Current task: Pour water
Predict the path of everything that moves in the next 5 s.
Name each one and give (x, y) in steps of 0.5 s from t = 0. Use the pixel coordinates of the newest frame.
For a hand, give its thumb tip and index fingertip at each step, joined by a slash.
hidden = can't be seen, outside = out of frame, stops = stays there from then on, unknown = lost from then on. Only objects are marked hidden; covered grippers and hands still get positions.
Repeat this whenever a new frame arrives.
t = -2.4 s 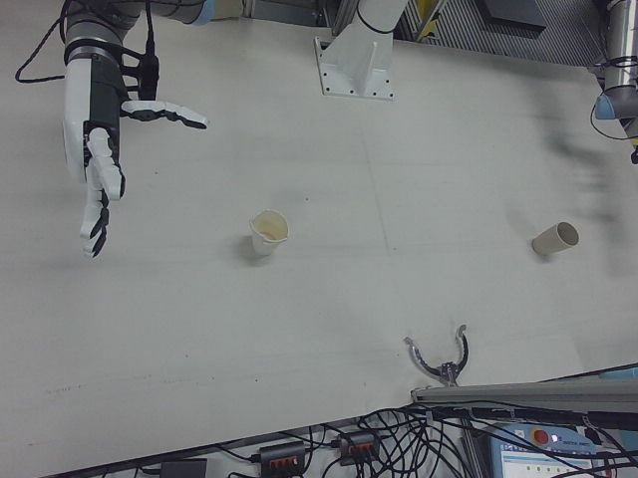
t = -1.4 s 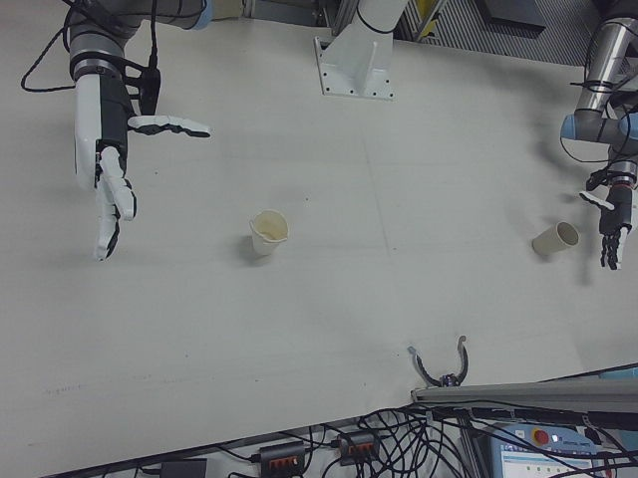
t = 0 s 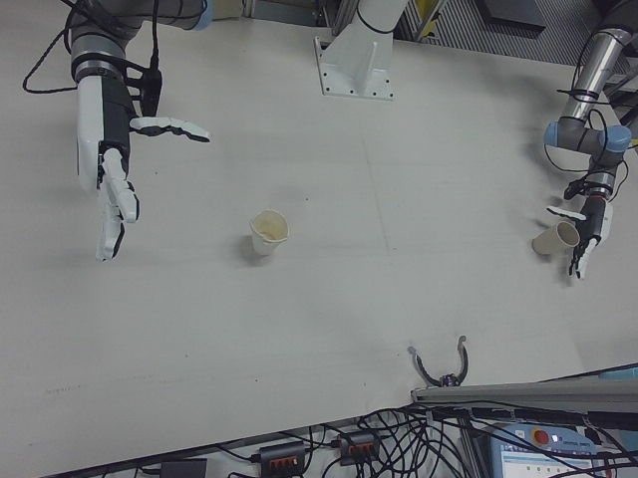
beige cylindrical cup: (555, 238) (555, 238) (555, 238) (556, 237) (556, 236) (558, 233) (560, 229) stops
left robot hand: (210, 137)/(134, 221) (211, 137)/(134, 223) (211, 137)/(134, 224) (211, 139)/(134, 226) (211, 140)/(135, 228) (223, 158)/(159, 243) (240, 186)/(194, 265) (258, 213)/(229, 286) (275, 209)/(255, 274) (283, 208)/(266, 271) (290, 208)/(277, 269)
right robot hand: (547, 208)/(580, 278) (542, 216)/(571, 274) (537, 225)/(563, 271) (535, 223)/(557, 261) (535, 222)/(551, 251) (536, 218)/(551, 244) (537, 213)/(554, 240) stops

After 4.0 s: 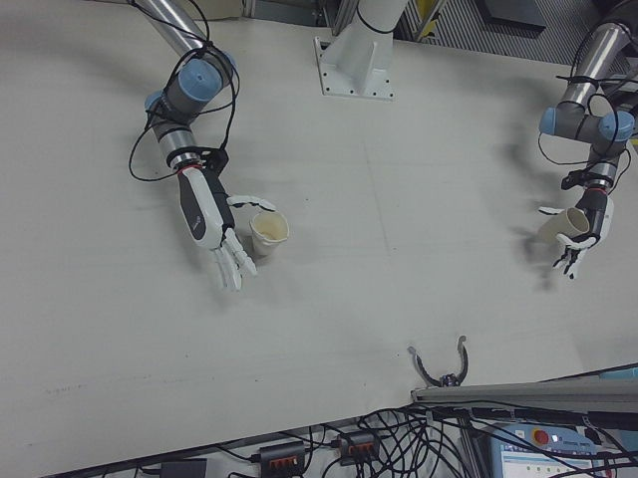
cream cup with spout: (268, 232) (271, 230) (274, 229) (276, 227) (276, 226) (275, 227) (273, 227) (272, 224) (281, 214) (292, 205) (299, 200)
beige cylindrical cup: (563, 225) (563, 225) (563, 225) (562, 225) (562, 225) (562, 226) (561, 226) (558, 225) (524, 219) (453, 195) (405, 179)
left robot hand: (275, 209)/(255, 274) (283, 208)/(266, 271) (290, 208)/(277, 269) (297, 207)/(288, 267) (296, 207)/(286, 266) (287, 207)/(285, 266) (279, 206)/(286, 262) (274, 202)/(292, 255) (283, 191)/(307, 246) (294, 182)/(321, 235) (321, 165)/(353, 212)
right robot hand: (539, 209)/(557, 236) (539, 209)/(557, 236) (539, 208)/(556, 236) (538, 208)/(555, 236) (537, 208)/(555, 236) (537, 209)/(555, 237) (537, 209)/(554, 237) (534, 208)/(551, 236) (501, 201)/(515, 228) (436, 176)/(439, 201) (392, 159)/(389, 182)

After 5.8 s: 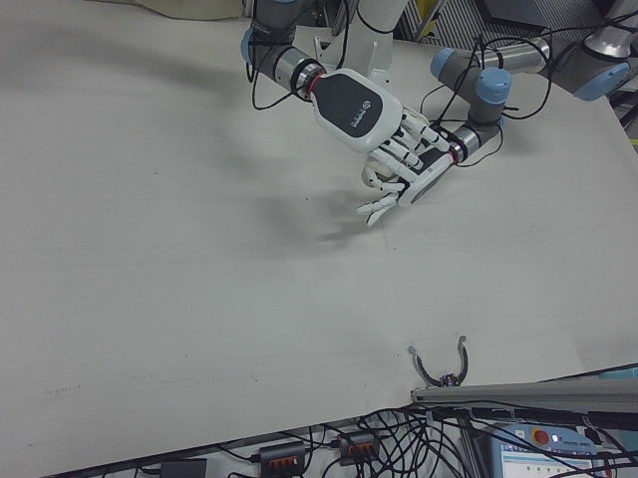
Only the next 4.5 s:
cream cup with spout: hidden hidden hidden hidden (336, 110) (282, 144) (228, 177) (210, 191) (201, 201) (194, 208)
beige cylindrical cup: (385, 169) (383, 169) (393, 169) (408, 170) (442, 177) (510, 192) (579, 207) (588, 216) (585, 223) (583, 228)
left robot hand: (407, 116)/(448, 147) (400, 126)/(436, 151) (389, 118)/(422, 147) (376, 100)/(407, 138) (349, 99)/(376, 145) (298, 132)/(312, 181) (247, 165)/(249, 218) (230, 178)/(228, 233) (221, 188)/(216, 243) (214, 194)/(207, 250)
right robot hand: (374, 151)/(367, 170) (373, 151)/(367, 175) (382, 151)/(377, 176) (396, 151)/(392, 176) (427, 156)/(428, 183) (490, 174)/(501, 201) (553, 191)/(574, 219) (561, 201)/(583, 228) (559, 209)/(580, 234) (557, 214)/(578, 239)

